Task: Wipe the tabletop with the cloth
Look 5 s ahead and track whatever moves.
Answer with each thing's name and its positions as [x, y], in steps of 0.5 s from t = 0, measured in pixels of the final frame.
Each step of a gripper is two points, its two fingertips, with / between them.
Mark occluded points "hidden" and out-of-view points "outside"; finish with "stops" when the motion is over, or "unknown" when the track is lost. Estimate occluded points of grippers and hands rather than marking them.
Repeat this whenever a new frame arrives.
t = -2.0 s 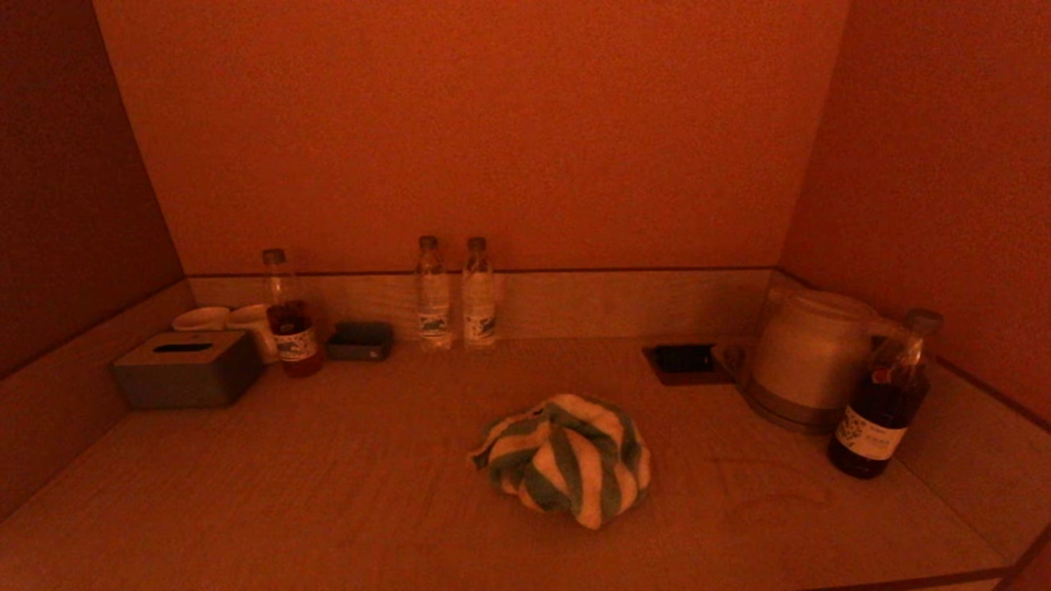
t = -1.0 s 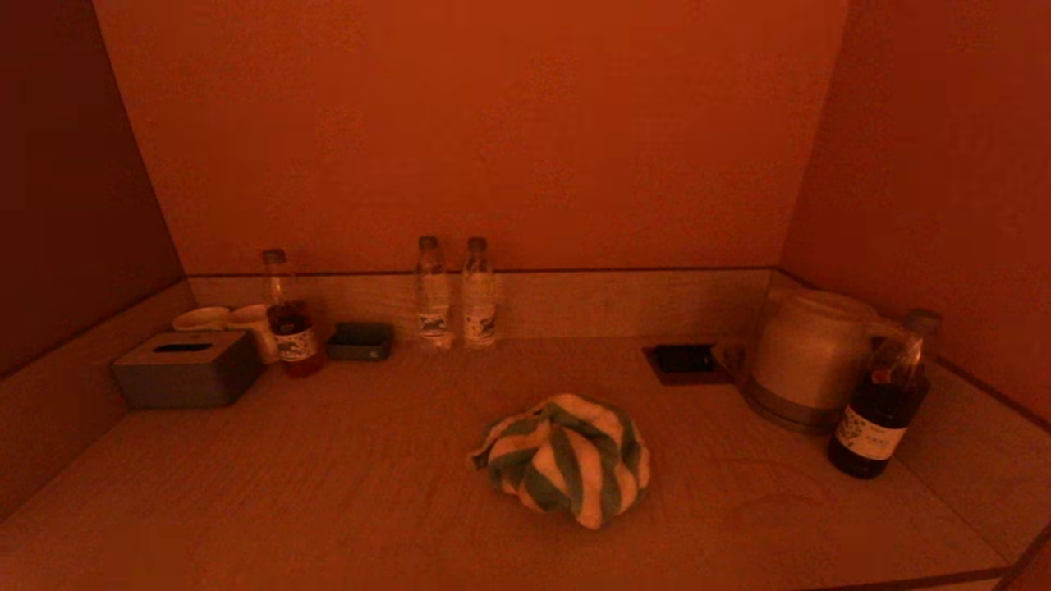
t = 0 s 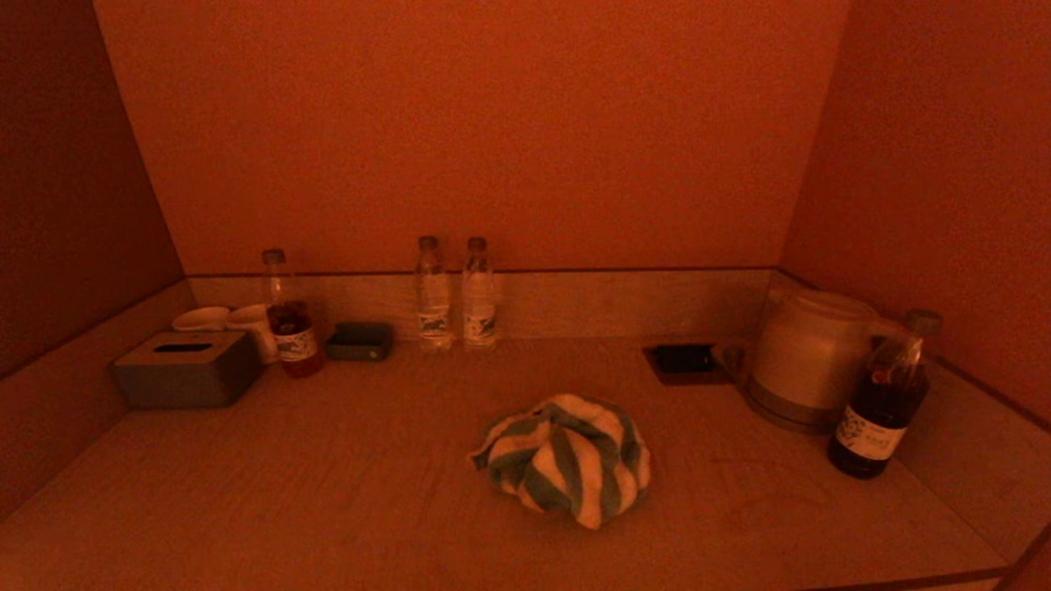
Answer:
robot's right gripper: outside outside outside [848, 399]/[848, 399] [723, 362]/[723, 362] [619, 397]/[620, 397] [579, 422]/[618, 421] [558, 434]/[617, 430] [533, 447]/[597, 440] [530, 453]/[588, 447] [560, 448]/[569, 446]

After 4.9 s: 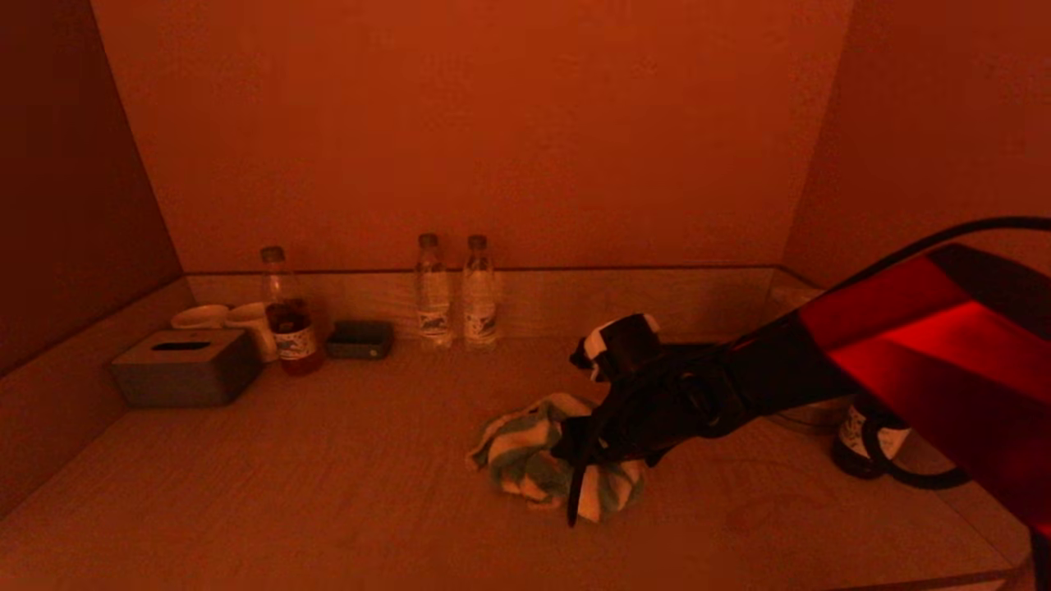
green and white striped cloth: [560, 456] [565, 441] [592, 429] [622, 417] [637, 421] [631, 436] [625, 451] [620, 459] [621, 453] [640, 452] [672, 459]
robot's right gripper: [548, 449]/[579, 446] [575, 428]/[578, 428] [621, 398]/[624, 398] [661, 367]/[664, 368] [661, 401]/[664, 402] [641, 425]/[644, 426] [621, 460]/[625, 461] [629, 487]/[632, 487] [637, 453]/[640, 453] [672, 452]/[675, 453] [731, 464]/[734, 465]

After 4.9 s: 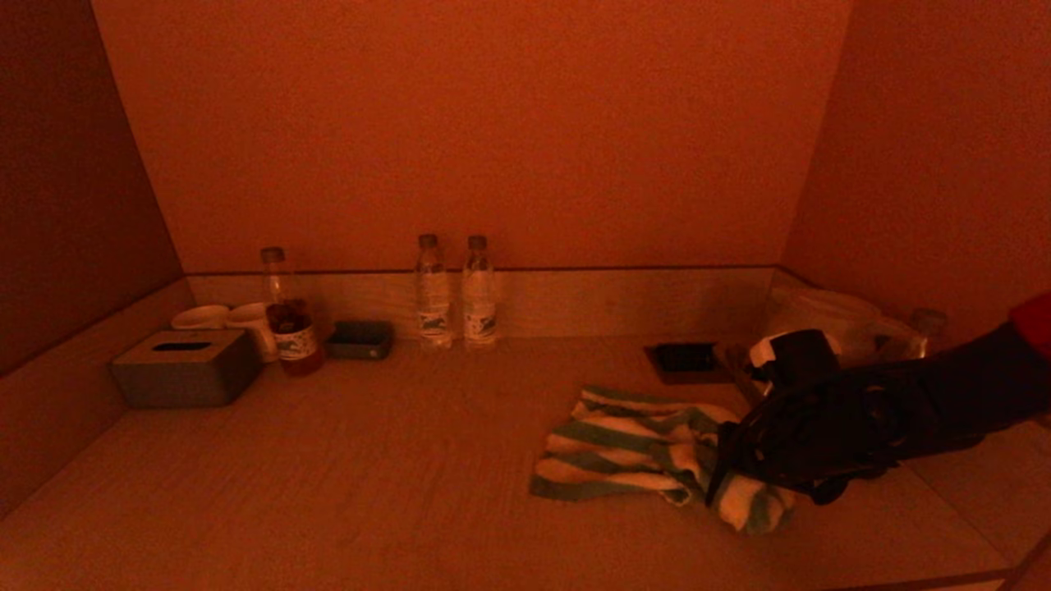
green and white striped cloth: [663, 456] [696, 465] [721, 472] [731, 474] [720, 470] [705, 465] [688, 464] [667, 471] [669, 472] [692, 467] [705, 460]
robot's right gripper: [719, 460]/[723, 461] [765, 471]/[769, 472] [792, 476]/[796, 477] [800, 480]/[804, 481] [783, 479]/[787, 481] [753, 467]/[757, 468] [685, 458]/[689, 459] [650, 468]/[653, 469] [695, 496]/[698, 496] [746, 490]/[750, 491] [769, 460]/[772, 461]

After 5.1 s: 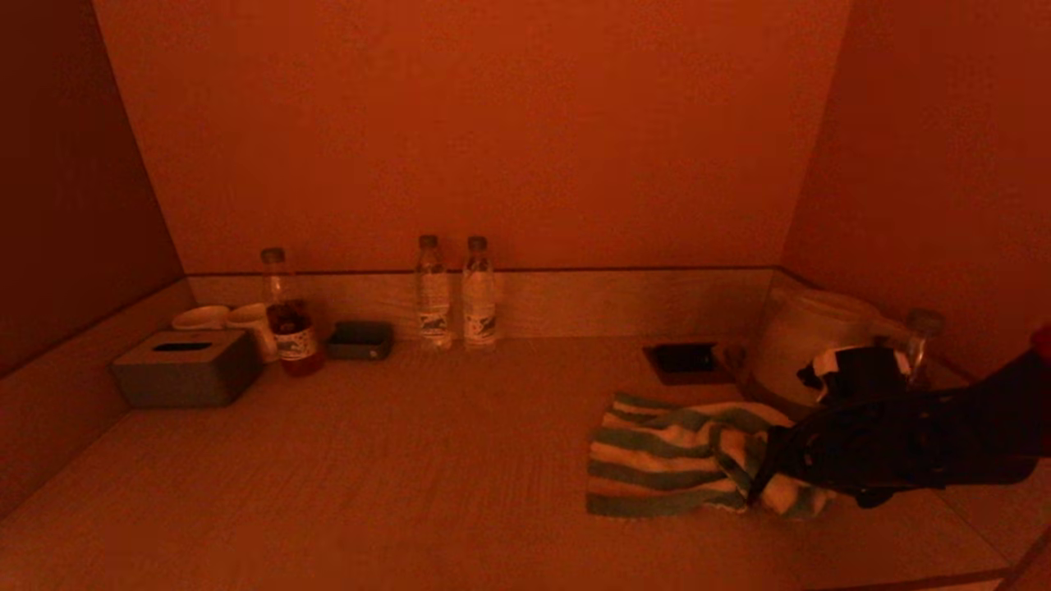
green and white striped cloth: [706, 458] [694, 453] [662, 445] [631, 434] [602, 425] [569, 423] [537, 422] [503, 424] [478, 455] [485, 476] [517, 477]
robot's right gripper: [765, 457]/[769, 458] [734, 454]/[738, 455] [676, 436]/[679, 436] [638, 420]/[641, 421] [613, 406]/[615, 406] [588, 405]/[591, 406] [541, 395]/[544, 395] [503, 406]/[506, 405] [481, 450]/[484, 449] [519, 488]/[522, 487] [577, 477]/[580, 477]

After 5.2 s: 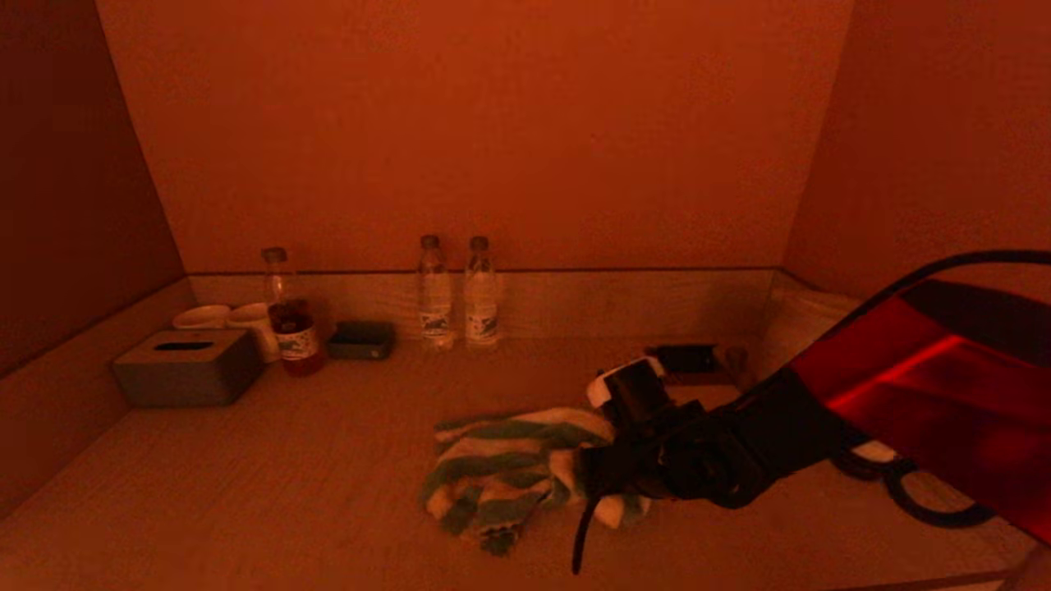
green and white striped cloth: [532, 474] [620, 451] [661, 450] [685, 452] [706, 455] [728, 458] [746, 474] [755, 490] [739, 499] [714, 496] [680, 493]
robot's right gripper: [606, 466]/[610, 466] [693, 448]/[696, 448] [735, 453]/[738, 454] [764, 459]/[768, 460] [784, 466]/[788, 468] [797, 484]/[801, 485] [815, 515]/[819, 516] [809, 526]/[814, 527] [759, 520]/[764, 521] [711, 514]/[715, 515] [646, 509]/[650, 509]

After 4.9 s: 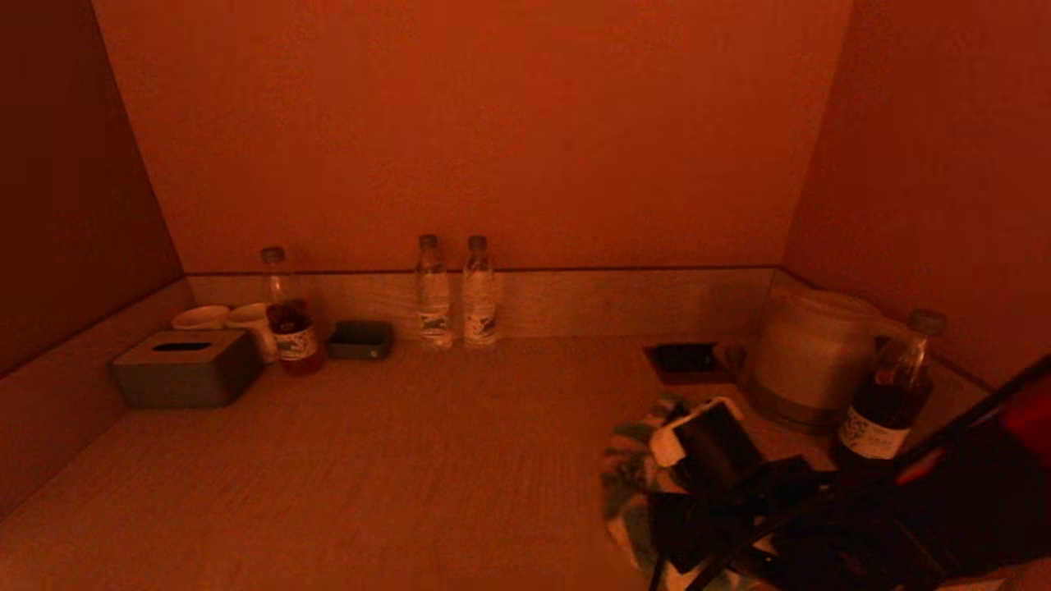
green and white striped cloth: [686, 494] [640, 488] [607, 478] [572, 465] [612, 432] [672, 394] [731, 356] [866, 377] [918, 388] [911, 407] [877, 438]
robot's right gripper: [663, 509]/[668, 509] [598, 514]/[602, 513] [561, 496]/[565, 495] [518, 466]/[521, 465] [535, 403]/[539, 402] [618, 330]/[623, 329] [731, 297]/[736, 297] [912, 307]/[918, 307] [935, 325]/[942, 325] [915, 353]/[921, 353] [876, 377]/[882, 377]

